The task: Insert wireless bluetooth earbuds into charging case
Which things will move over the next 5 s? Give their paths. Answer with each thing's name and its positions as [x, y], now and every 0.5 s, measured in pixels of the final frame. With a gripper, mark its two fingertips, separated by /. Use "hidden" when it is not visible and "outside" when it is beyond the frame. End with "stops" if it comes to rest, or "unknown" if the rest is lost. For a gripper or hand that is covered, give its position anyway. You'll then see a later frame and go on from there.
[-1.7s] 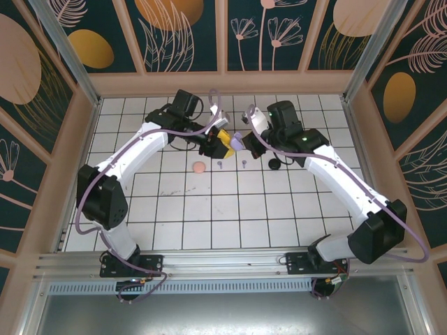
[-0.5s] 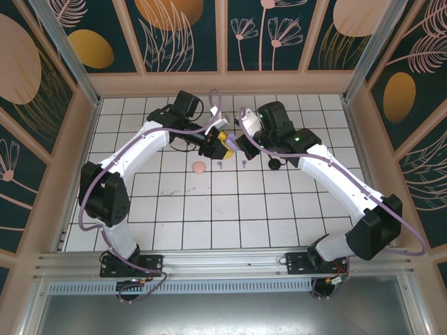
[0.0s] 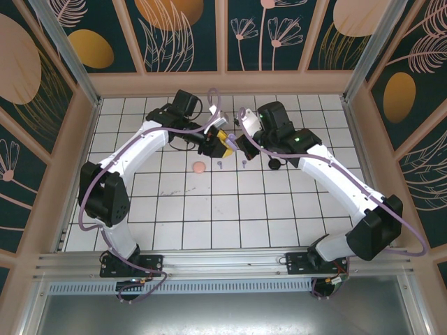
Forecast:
purple charging case: [232, 142] [232, 142] [232, 140] [230, 139] [215, 122] [200, 108] [194, 102] stops
robot's left gripper: [232, 144]/[232, 151] [231, 142]/[231, 149] [231, 144]/[231, 147] [230, 143]/[230, 146] [213, 123]/[216, 127] [201, 110]/[204, 113] [196, 104]/[199, 107] stops
robot's right gripper: [236, 141]/[236, 140] [236, 141]/[236, 141] [235, 139]/[236, 138] [235, 139]/[246, 129] [248, 144]/[261, 139] [227, 159]/[240, 158] [215, 161]/[226, 159] [213, 163]/[222, 161] [215, 163]/[222, 161] [217, 163]/[220, 162] [227, 148]/[230, 147]

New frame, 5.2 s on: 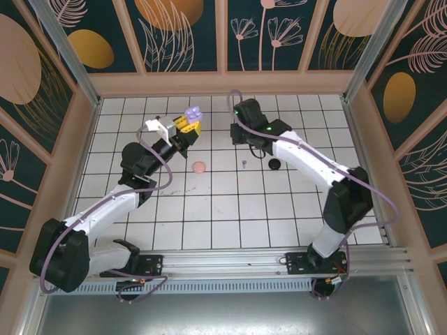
purple charging case: [193, 114] [206, 125] [217, 132] [219, 129] [219, 128] [219, 129] [219, 130] [220, 130] [220, 128] [216, 128] [207, 128]
robot's left gripper: [194, 117]/[198, 120] [202, 134]/[205, 138] [218, 132]/[221, 136] [220, 129]/[224, 134] [220, 129]/[223, 133] [221, 129]/[224, 134] [221, 131]/[224, 135] [221, 131]/[224, 135] [221, 129]/[224, 133] [219, 129]/[222, 133] [206, 129]/[210, 133]
robot's right gripper: [236, 131]/[239, 131] [245, 106]/[249, 105] [232, 114]/[236, 112] [219, 121]/[222, 119] [216, 122]/[220, 120] [216, 122]/[219, 120] [217, 125]/[219, 123] [214, 128]/[217, 124] [207, 128]/[222, 116] [245, 97]/[264, 92] [247, 134]/[263, 136]

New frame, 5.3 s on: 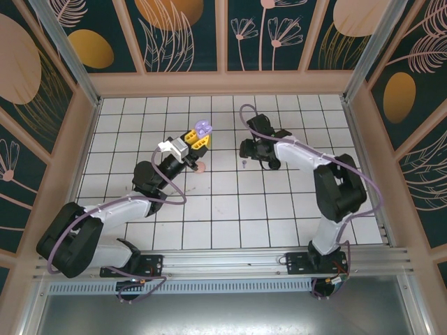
purple charging case: [203, 128] [203, 128] [203, 128] [203, 128] [204, 129] [205, 130] [206, 131] [208, 132] [212, 132] [214, 130] [214, 128]
purple earbud: [200, 128] [200, 128] [200, 128] [200, 128] [201, 129] [202, 129] [203, 130] [205, 132] [209, 132] [211, 129] [212, 128]
robot's left gripper: [204, 130]/[208, 134] [204, 130]/[208, 134] [204, 130]/[208, 134] [204, 131]/[208, 134] [204, 130]/[208, 134] [204, 131]/[208, 135] [205, 131]/[209, 135] [209, 134]/[212, 138] [212, 135]/[215, 139] [215, 131]/[218, 135] [215, 130]/[218, 134]
robot's right gripper: [244, 152]/[257, 153] [237, 157]/[247, 157] [239, 161]/[248, 161] [240, 160]/[248, 160] [240, 161]/[247, 160] [239, 161]/[244, 160] [241, 160]/[245, 160] [240, 130]/[244, 130] [237, 105]/[241, 105] [221, 110]/[225, 109] [217, 114]/[222, 113]

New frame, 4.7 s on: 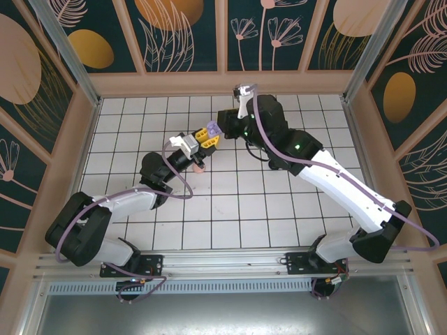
purple charging case: [214, 128] [214, 128] [214, 127] [215, 127] [215, 127] [215, 126] [219, 132] [225, 141] [226, 146] [226, 149] [226, 154]
robot's left gripper: [215, 130]/[218, 135] [215, 130]/[218, 134] [215, 128]/[218, 133] [215, 129]/[219, 133] [216, 129]/[220, 133] [216, 128]/[219, 132] [220, 133]/[223, 137] [225, 141]/[227, 145] [228, 140]/[230, 144] [227, 147]/[229, 149] [225, 159]/[228, 159]
robot's right gripper: [219, 113]/[223, 111] [217, 113]/[221, 112] [215, 117]/[219, 116] [214, 117]/[218, 116] [212, 125]/[222, 121] [221, 101]/[238, 97] [232, 97]/[239, 96] [220, 120]/[221, 120] [252, 127]/[255, 127] [264, 149]/[269, 150] [268, 151]/[275, 152]

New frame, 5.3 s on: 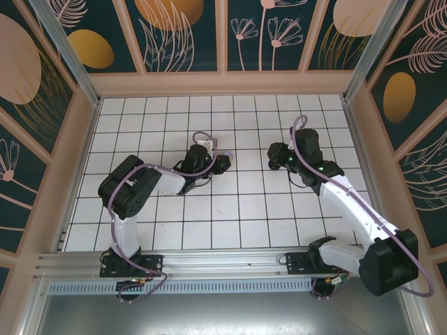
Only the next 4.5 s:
robot's left gripper: [228, 159]/[231, 158] [225, 162]/[228, 161] [222, 161]/[227, 160] [214, 159]/[228, 158] [194, 125]/[218, 127] [153, 149]/[179, 151] [106, 160]/[134, 152] [119, 162]/[146, 158] [122, 153]/[147, 151] [120, 150]/[145, 146]
robot's right gripper: [270, 149]/[278, 151] [271, 148]/[279, 150] [271, 147]/[281, 149] [271, 147]/[283, 150] [272, 142]/[292, 147] [293, 139]/[318, 147] [306, 149]/[331, 157] [311, 151]/[335, 159] [303, 157]/[327, 161] [303, 148]/[327, 150]

